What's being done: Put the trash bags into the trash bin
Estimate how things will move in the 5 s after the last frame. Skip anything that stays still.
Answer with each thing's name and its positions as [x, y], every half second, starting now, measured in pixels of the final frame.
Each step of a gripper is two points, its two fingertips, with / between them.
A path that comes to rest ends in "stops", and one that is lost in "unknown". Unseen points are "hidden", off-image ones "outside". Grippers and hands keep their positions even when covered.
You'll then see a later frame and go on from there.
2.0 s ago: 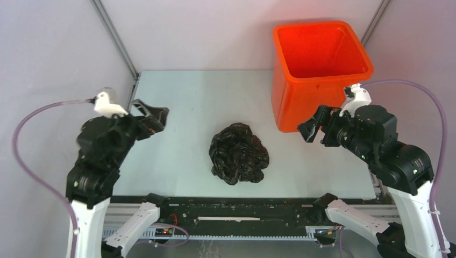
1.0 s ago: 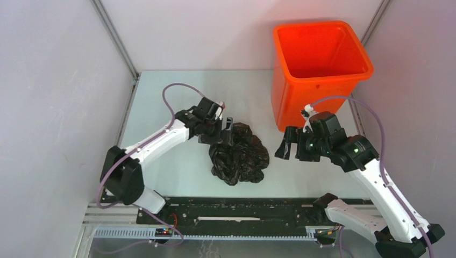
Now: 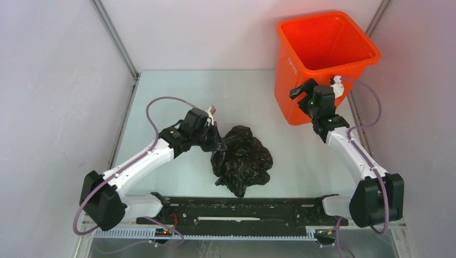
black trash bag: [242, 160] [239, 157] [233, 142] [239, 146] [236, 145] [236, 142] [239, 143] [250, 145] stops
robot's left gripper: [226, 148]/[226, 148] [224, 143]/[224, 143] [227, 124]/[227, 124] [227, 124]/[227, 124] [227, 122]/[227, 122] [227, 118]/[227, 118] [210, 118]/[224, 110] [235, 150]/[252, 162] [260, 154]/[276, 172] [269, 150]/[287, 168] [273, 149]/[280, 154]
robot's right gripper: [293, 92]/[306, 104] [271, 121]/[288, 127] [252, 170]/[267, 168] [258, 156]/[267, 160] [262, 158]/[271, 162] [253, 152]/[264, 155] [261, 136]/[261, 137] [265, 127]/[265, 128] [275, 117]/[274, 120] [278, 116]/[277, 118] [275, 111]/[274, 115]

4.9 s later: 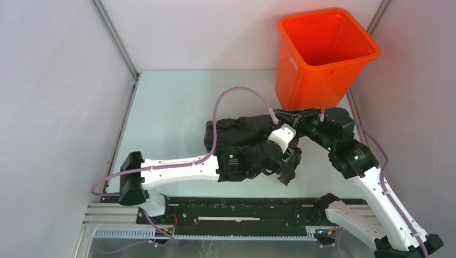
black trash bag: [254, 143] [249, 141] [242, 136] [235, 143] [228, 147] [227, 148] [222, 144] [218, 146] [216, 148] [217, 149] [225, 147]
robot's left gripper: [273, 148]/[285, 157] [239, 126]/[239, 126] [217, 123]/[217, 123] [208, 130]/[208, 130] [202, 135]/[202, 135] [191, 127]/[191, 127] [187, 134]/[187, 134] [188, 136]/[188, 136] [186, 137]/[186, 137] [185, 141]/[185, 141] [187, 154]/[187, 154]
robot's right gripper: [275, 111]/[274, 114] [276, 113]/[282, 129] [279, 142]/[294, 149] [261, 151]/[275, 154] [240, 153]/[249, 159] [259, 128]/[269, 137] [253, 147]/[264, 157] [234, 143]/[241, 155] [232, 146]/[237, 159] [227, 148]/[229, 153] [251, 154]/[251, 154]

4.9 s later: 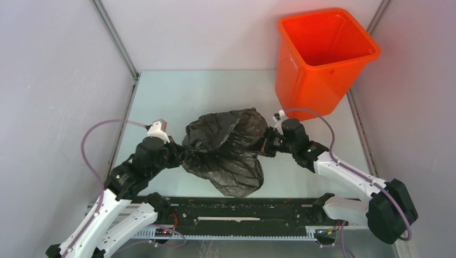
black trash bag: [226, 151] [222, 121] [213, 71] [215, 96] [216, 114] [216, 107] [216, 111] [210, 121] [207, 125] [208, 126] [212, 125]
robot's left gripper: [187, 152]/[187, 152] [183, 130]/[183, 130] [114, 51]/[114, 51] [182, 157]/[182, 157] [177, 122]/[177, 122] [147, 90]/[147, 90] [166, 86]/[166, 86] [189, 79]/[189, 79] [220, 88]/[220, 88] [225, 84]/[225, 84] [228, 83]/[228, 83]
robot's right gripper: [247, 150]/[247, 150] [249, 114]/[249, 114] [280, 59]/[280, 59] [262, 152]/[262, 152] [255, 112]/[255, 112] [273, 96]/[273, 96] [264, 106]/[264, 106] [238, 108]/[238, 108] [224, 112]/[224, 112] [216, 105]/[224, 108] [213, 108]/[219, 108]

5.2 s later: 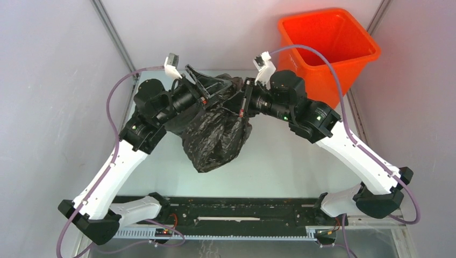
black trash bag: [212, 124] [242, 98] [289, 79] [314, 89] [303, 137] [304, 145] [304, 145] [304, 145] [301, 137] [302, 119] [298, 110]
orange trash bin: [324, 61] [324, 61] [324, 61] [324, 61] [324, 61] [324, 61] [324, 60] [316, 60] [267, 69] [227, 84] [220, 87]
robot's left gripper: [225, 90]/[230, 82] [184, 96]/[193, 94] [188, 102]/[199, 98] [226, 72]/[237, 65] [270, 35]/[281, 27] [288, 54]/[298, 42] [293, 56]/[299, 44] [287, 50]/[288, 48] [227, 63]/[228, 61] [194, 88]/[195, 86] [186, 98]/[188, 92]
robot's right gripper: [224, 103]/[224, 103] [271, 63]/[271, 63] outside [352, 51]/[352, 51] [331, 136]/[331, 136] [336, 136]/[336, 136] [337, 135]/[337, 135] [334, 130]/[334, 130] [325, 120]/[325, 120] [322, 80]/[322, 80] [321, 60]/[321, 60]

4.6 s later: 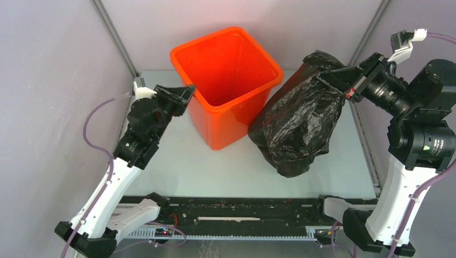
black trash bag: [299, 116] [298, 108] [302, 94] [310, 90] [319, 82] [319, 66] [269, 52] [231, 48] [215, 47] [221, 45] [221, 50]
orange trash bin: [225, 85] [218, 88] stops
robot's left gripper: [193, 89]/[194, 87] [182, 102]/[187, 91] [179, 106]/[188, 106] [260, 103]/[275, 128] [299, 90]/[318, 114] [294, 36]/[294, 36] outside outside outside outside [192, 32]/[192, 32]
robot's right gripper: [320, 73]/[320, 73] [322, 56]/[322, 56] [333, 31]/[333, 31] [343, 20]/[343, 20] [347, 19]/[347, 19] [357, 29]/[357, 29] [324, 22]/[324, 22] [262, 15]/[262, 15] [254, 32]/[254, 32] [257, 42]/[257, 42] [252, 45]/[252, 45]

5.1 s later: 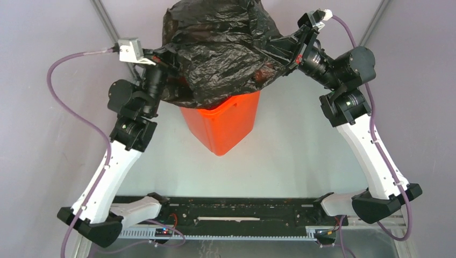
black trash bag: [219, 51] [225, 55] [229, 57] [232, 61] [236, 66] [235, 76] [234, 81] [236, 85] [238, 87] [238, 91] [236, 87]
orange trash bin: [215, 90] [215, 90] [215, 90] [215, 90] [215, 90] [215, 90] [215, 91] [221, 91] [224, 97] [226, 100] [226, 100]
robot's left gripper: [180, 40]/[180, 40] [196, 63]/[210, 65] [159, 85]/[176, 89] [198, 79]/[209, 78] [179, 81]/[198, 83] [147, 69]/[169, 60] [160, 90]/[174, 81] [177, 91]/[180, 88] [192, 104]/[193, 102] [195, 116]/[198, 107] [171, 118]/[177, 115]
robot's right gripper: [255, 43]/[255, 43] [256, 43]/[256, 43] [257, 40]/[257, 40] [247, 52]/[247, 52] [254, 51]/[254, 51] [253, 60]/[253, 60] [248, 66]/[248, 66] [249, 68]/[249, 68] [250, 65]/[250, 65] [244, 68]/[244, 68] [239, 64]/[239, 64]

